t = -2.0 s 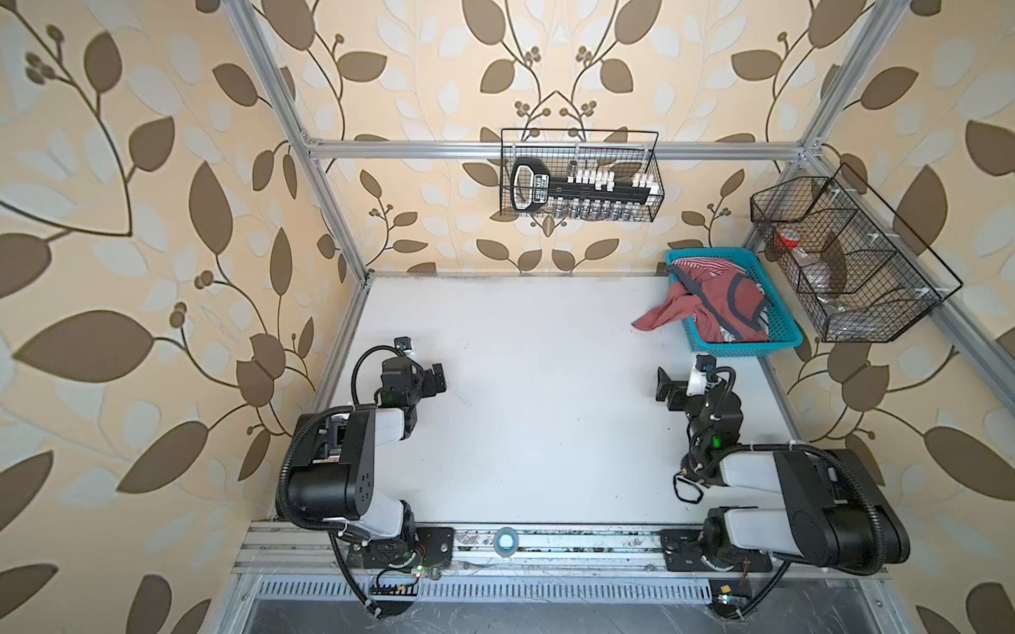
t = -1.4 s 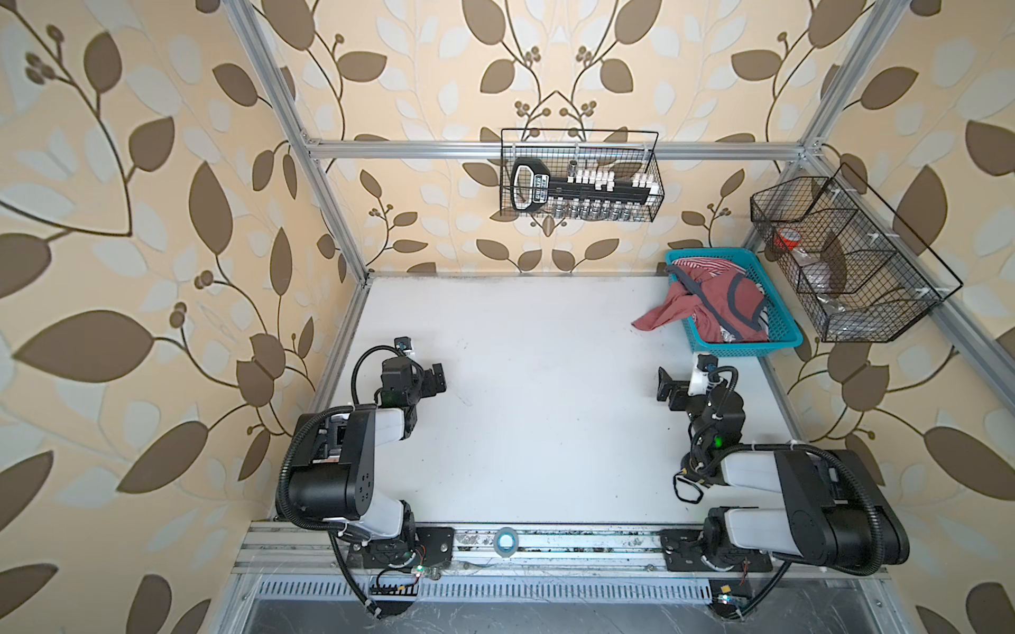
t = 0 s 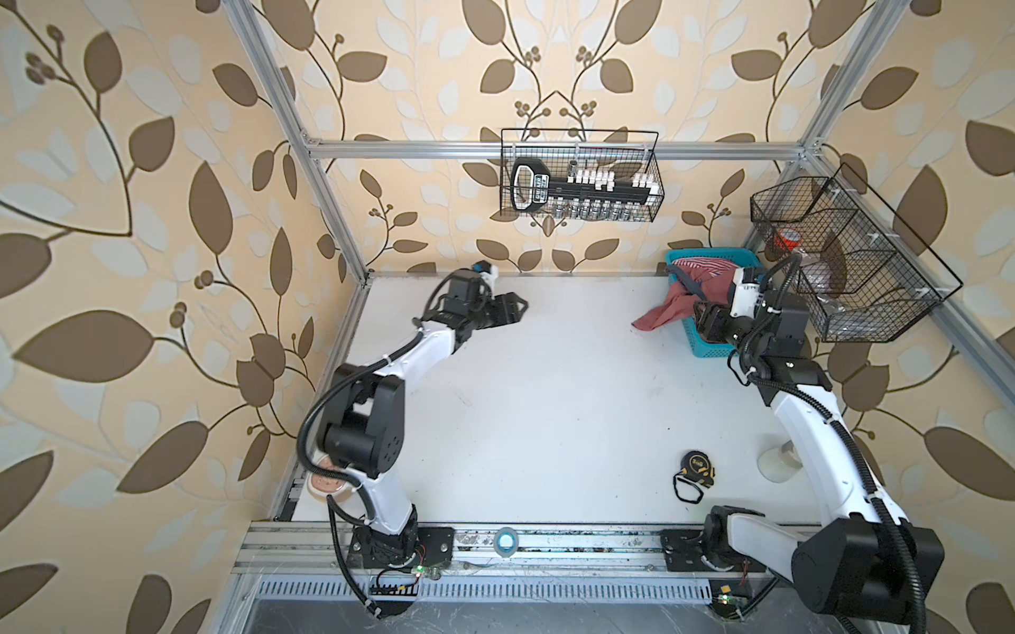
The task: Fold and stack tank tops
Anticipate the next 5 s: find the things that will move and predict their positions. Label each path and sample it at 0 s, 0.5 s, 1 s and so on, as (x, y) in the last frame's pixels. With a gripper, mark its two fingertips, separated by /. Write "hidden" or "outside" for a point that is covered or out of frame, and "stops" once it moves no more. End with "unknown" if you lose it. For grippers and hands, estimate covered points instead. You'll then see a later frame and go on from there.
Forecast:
red tank top: (707, 301) (707, 301) (707, 301) (707, 301) (708, 302) (710, 304) (699, 286) (645, 307) (588, 361) (569, 382) (568, 382)
robot's left gripper: (508, 310)/(529, 305) (592, 332)/(609, 325) (608, 329)/(623, 321) (606, 341)/(621, 332) (606, 340)/(622, 331) (606, 341)/(621, 332) (603, 330)/(620, 321) (548, 284)/(570, 277) (493, 299)/(519, 294) (477, 343)/(498, 340) (489, 378)/(507, 376)
robot's right gripper: (695, 304)/(720, 308) (690, 324)/(707, 329) (695, 311)/(710, 319) (693, 299)/(705, 307) (691, 295)/(700, 301) (695, 293)/(695, 293) (708, 218)/(709, 218) (667, 172)/(667, 171) (552, 305)/(553, 305) (517, 391)/(528, 388) (556, 333)/(570, 334)

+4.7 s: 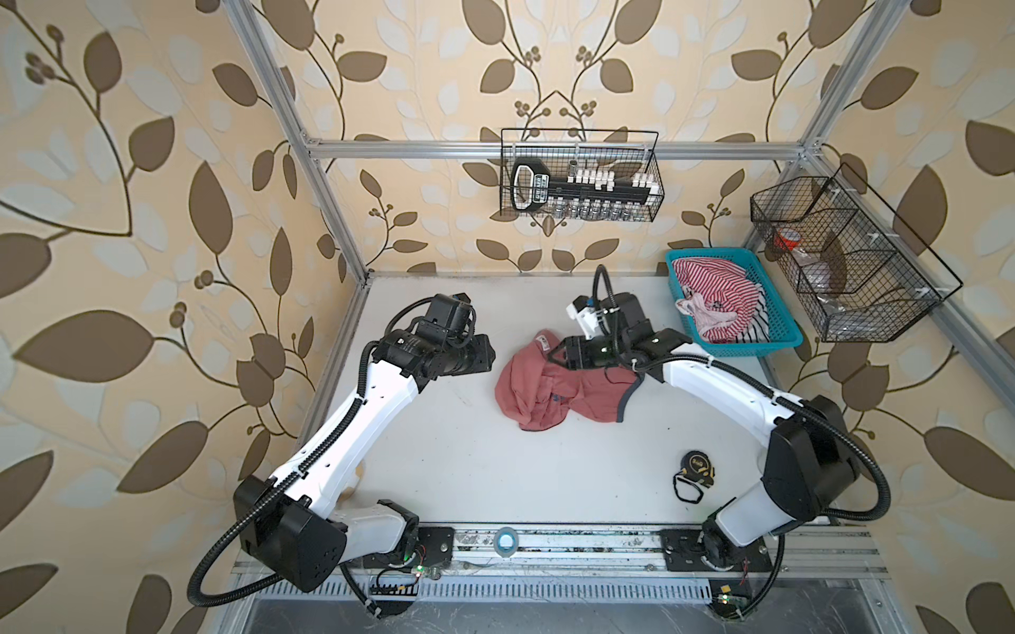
red tank top: (568, 382) (568, 382) (568, 382) (568, 382) (568, 382) (568, 383) (569, 385) (569, 406) stops
robot's left gripper: (478, 358)/(495, 356) (493, 383)/(510, 381) (493, 384)/(511, 382) (493, 384)/(511, 382) (500, 384)/(519, 380) (518, 386)/(519, 385) (568, 406)/(569, 406) (560, 472)/(570, 484) (504, 395)/(522, 407) (489, 393)/(509, 400) (486, 395)/(506, 401)
robot's right gripper: (548, 358)/(562, 357) (546, 329)/(560, 331) (545, 332)/(550, 334) (566, 346)/(566, 346) (584, 364)/(591, 365) (582, 359)/(590, 360) (608, 347)/(617, 349) (604, 360)/(616, 362) (543, 373)/(558, 369) (529, 395)/(546, 386) (538, 402)/(551, 394)

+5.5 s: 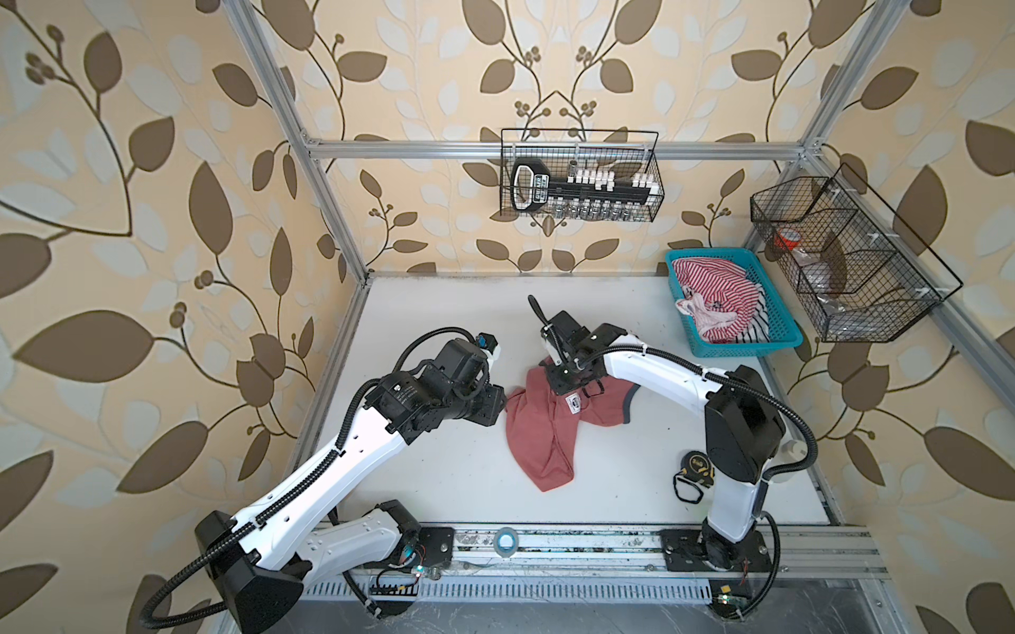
red tank top: (566, 409) (568, 405) (581, 381) (581, 378) (579, 377) stops
robot's left gripper: (485, 396)/(505, 402) (484, 395)/(504, 401) (507, 403)/(523, 407) (540, 414)/(556, 419) (558, 412)/(576, 418) (537, 399)/(538, 399) (509, 384)/(520, 386) (505, 364)/(522, 365) (545, 398)/(559, 403) (536, 390)/(550, 393) (533, 397)/(549, 401)
robot's right gripper: (554, 386)/(562, 383) (557, 385)/(557, 385) (627, 305)/(627, 305) (590, 281)/(590, 281) (576, 281)/(576, 281) (588, 291)/(589, 291) (589, 303)/(589, 303) stops

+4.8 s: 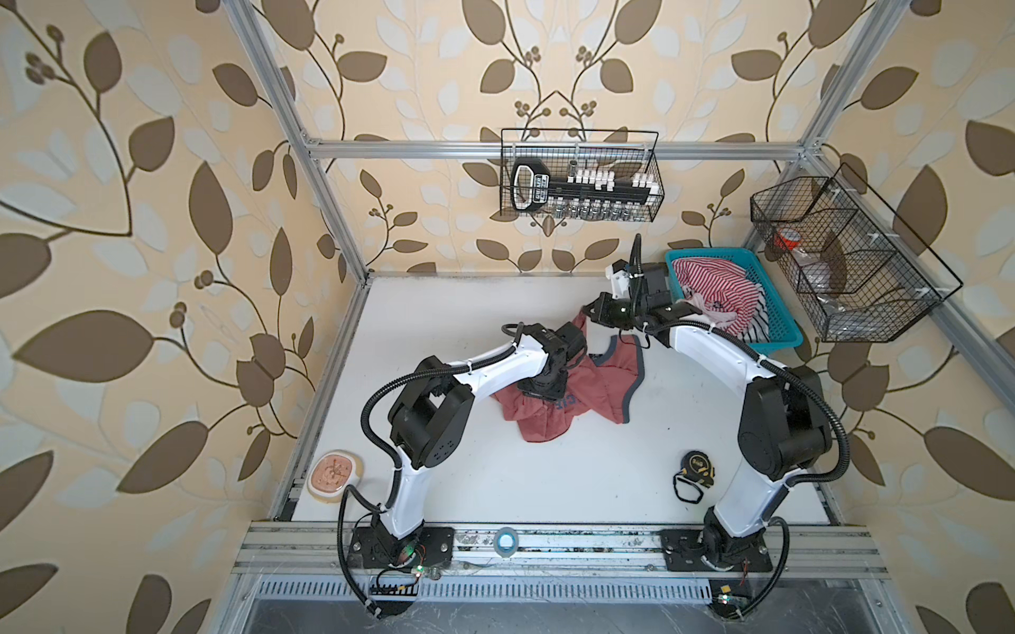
robot's left gripper: (535, 394)/(548, 397) (531, 407)/(539, 409) (521, 385)/(522, 385) (501, 385)/(508, 387) (503, 378)/(518, 381) (513, 431)/(523, 435) (517, 432)/(526, 435) (515, 436)/(527, 440) (517, 434)/(527, 437) (519, 434)/(520, 434) (511, 420)/(512, 420)

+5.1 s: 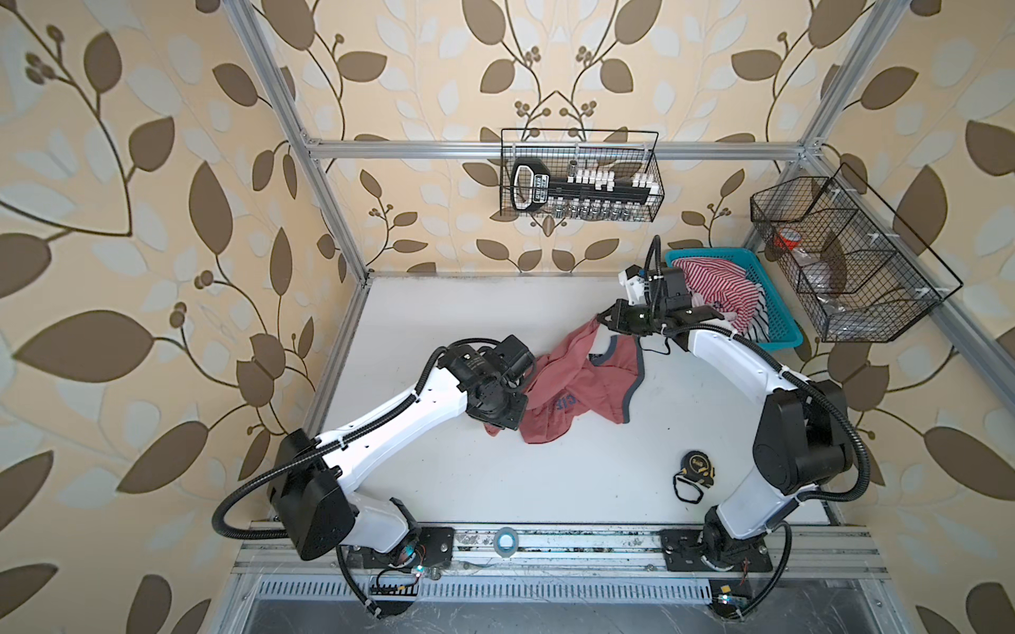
red tank top: (571, 382) (568, 387) (570, 392) (570, 398) (571, 398) (570, 399) (568, 399) (577, 385) (560, 359) (556, 321) (547, 256)
robot's left gripper: (507, 418)/(508, 419) (498, 419)/(499, 420) (509, 431)/(510, 431) (538, 446)/(543, 449) (548, 484)/(557, 492) (543, 486)/(557, 496) (541, 498)/(542, 498) (508, 377)/(509, 377) (434, 313)/(435, 314) (436, 247)/(437, 247) (415, 182)/(416, 182)
robot's right gripper: (599, 317)/(599, 317) (615, 312)/(615, 312) (619, 311)/(620, 312) (617, 312)/(617, 312) (611, 325)/(611, 325) (610, 329)/(610, 329) (609, 329)/(609, 329) (632, 304)/(632, 304) (696, 279)/(696, 279) (680, 240)/(681, 240) (688, 144)/(688, 144)

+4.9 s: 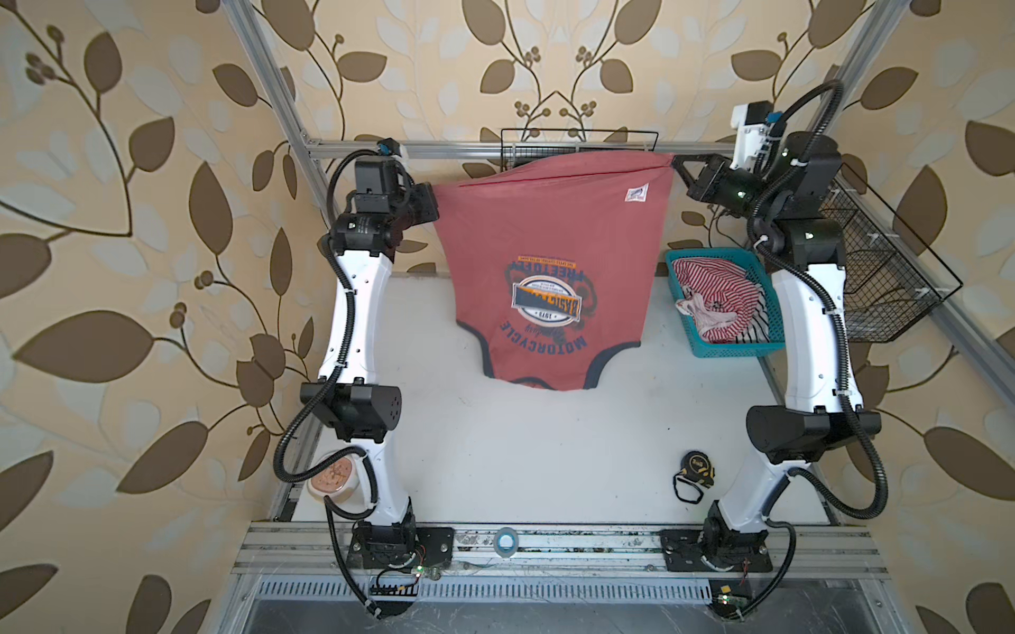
red tank top: (550, 263) (531, 230) (536, 353) (529, 374) (528, 388) (528, 390) (528, 390) (524, 388) (513, 383) (514, 377) (523, 371)
robot's left gripper: (427, 195)/(428, 195) (398, 149)/(399, 149) (491, 390)/(492, 390) (499, 443)/(504, 443) (510, 429)/(522, 433) (517, 328)/(526, 330) (500, 317)/(509, 317) (493, 321)/(499, 318) (463, 328)/(466, 325) (464, 335)/(465, 333) (466, 355)/(467, 354)
robot's right gripper: (677, 156)/(677, 156) (706, 197)/(707, 197) (624, 376)/(624, 376) (637, 401)/(641, 401) (640, 406)/(651, 405) (609, 397)/(612, 398) (607, 412)/(609, 412) (604, 414)/(605, 414) (589, 381)/(589, 381) (584, 346)/(585, 346) (593, 324)/(593, 324)

